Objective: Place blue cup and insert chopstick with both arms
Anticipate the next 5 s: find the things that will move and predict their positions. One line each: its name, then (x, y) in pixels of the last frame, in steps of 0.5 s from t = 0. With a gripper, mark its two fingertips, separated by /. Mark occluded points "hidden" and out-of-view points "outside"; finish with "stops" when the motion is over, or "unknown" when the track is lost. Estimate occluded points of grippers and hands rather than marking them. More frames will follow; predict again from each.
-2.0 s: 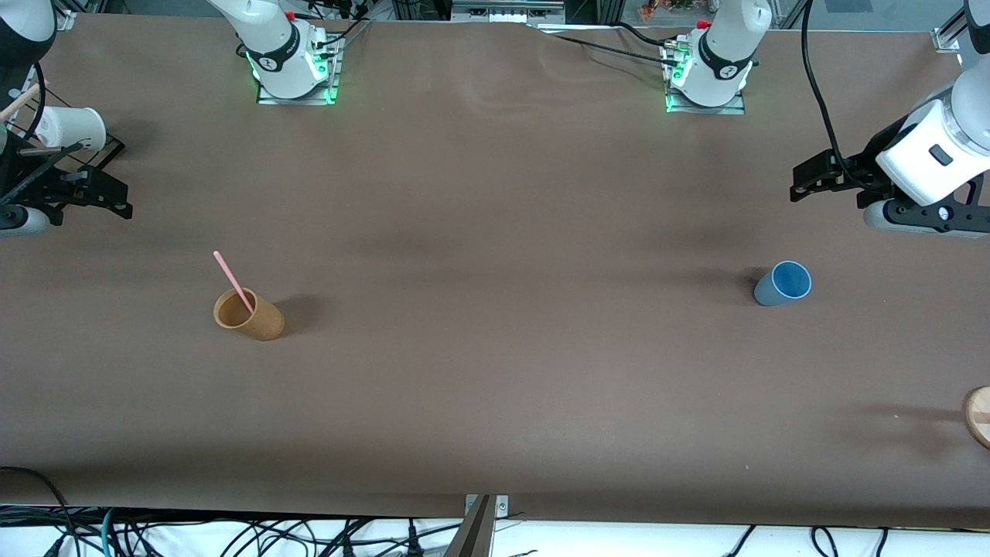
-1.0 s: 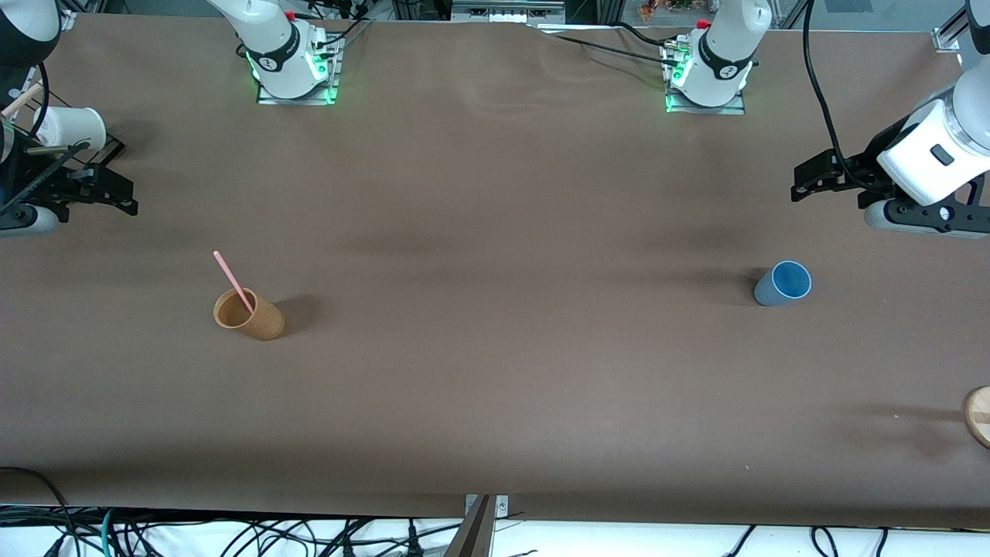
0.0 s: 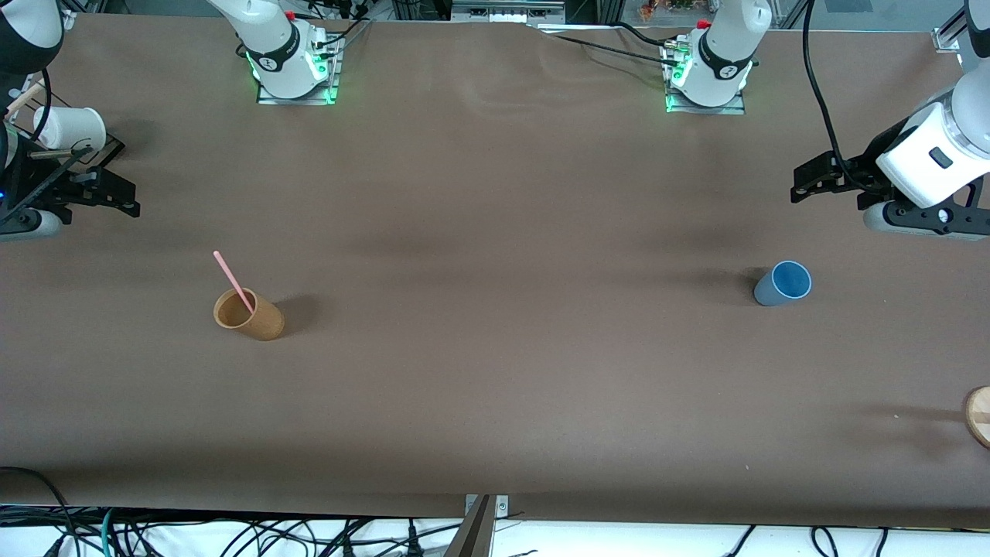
robot's left gripper: (796, 195)/(857, 202) (796, 196)/(857, 202) (789, 204)/(849, 210) (802, 223)/(859, 226) (839, 246)/(896, 256) (831, 283)/(882, 293) (807, 283)/(853, 291) (801, 281)/(845, 288) (794, 285)/(833, 292) (805, 287)/(812, 288) (804, 286)/(806, 286)
robot's right gripper: (72, 218)/(134, 211) (72, 218)/(134, 211) (71, 218)/(134, 212) (79, 208)/(140, 202) (88, 211)/(147, 204) (85, 210)/(142, 205) (110, 187)/(161, 175) (44, 204)/(101, 196) (37, 206)/(99, 201) (51, 211)/(112, 208) (76, 208)/(135, 206)

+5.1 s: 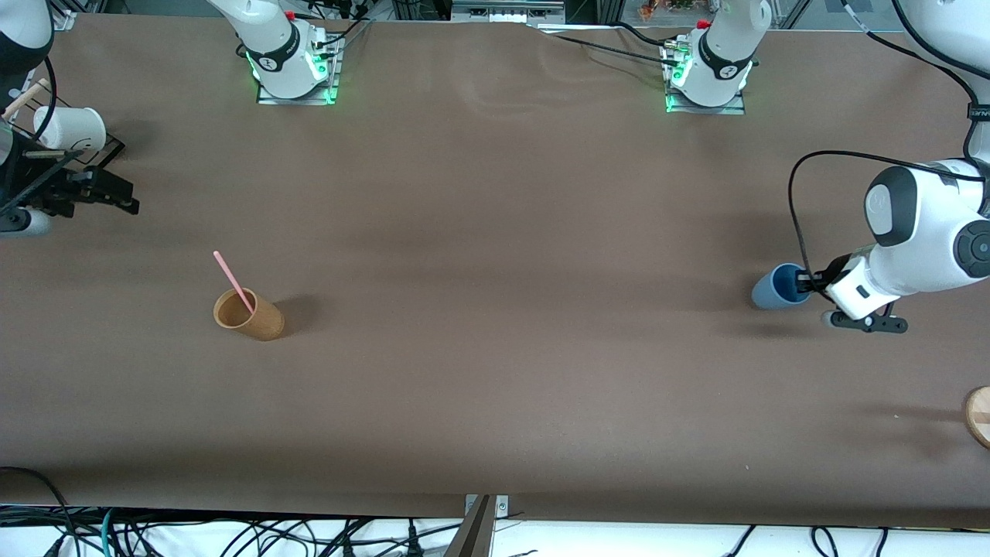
blue cup: (781, 286) (689, 289) (564, 275) hidden hidden hidden hidden (501, 294) stops
pink chopstick: (238, 289) (238, 289) (238, 289) (238, 289) (238, 289) (238, 289) (238, 289) (237, 289) (235, 288) (232, 286) (237, 254)
robot's left gripper: (800, 287)/(803, 288) (712, 292)/(715, 292) (581, 273)/(583, 273) (526, 279)/(528, 279) (517, 291)/(520, 290) (502, 298)/(534, 295) (570, 306)/(623, 301) (696, 296)/(754, 293) (822, 254)/(885, 255) (860, 219)/(924, 221) (830, 201)/(891, 204)
robot's right gripper: (74, 212)/(134, 209) (87, 221)/(145, 219) (95, 217)/(151, 214) (112, 225)/(167, 221) (128, 244)/(182, 239) (141, 249)/(194, 244) (181, 270)/(229, 264) (225, 280)/(254, 276) (234, 278)/(240, 277) (224, 273)/(229, 272) (224, 237)/(229, 236)

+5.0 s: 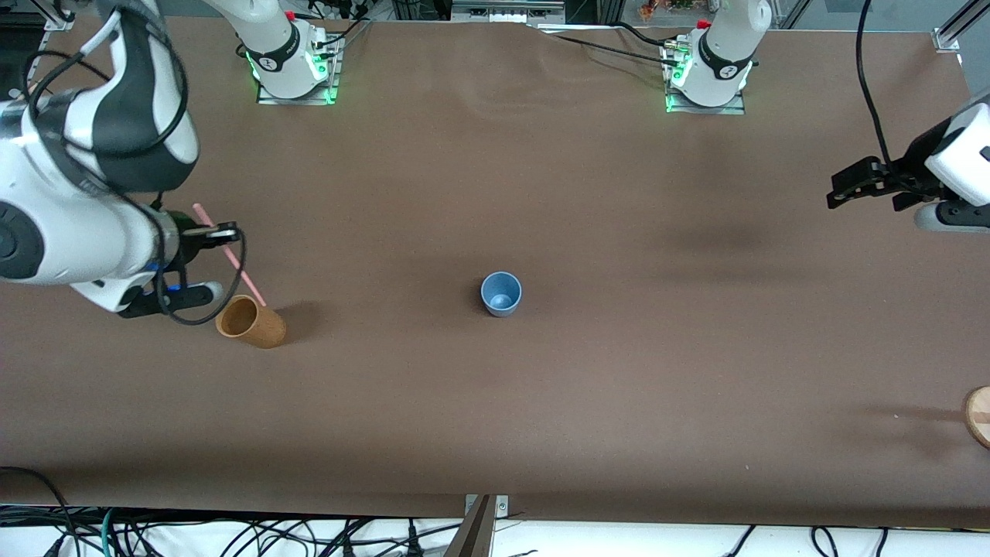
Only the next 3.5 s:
pink chopstick: (230, 255) (351, 237) (457, 244) (475, 254) (484, 270) stops
robot's left gripper: (832, 202)/(892, 204) (823, 202)/(884, 204) (816, 206)/(876, 209) (822, 214)/(882, 215) (820, 222)/(879, 223) stops
robot's right gripper: (221, 239)/(226, 238) (341, 217)/(346, 216) (451, 222)/(455, 221) (466, 231)/(470, 230) (469, 245)/(481, 242) (437, 264)/(480, 248) (262, 262)/(319, 255) (106, 255)/(166, 258)

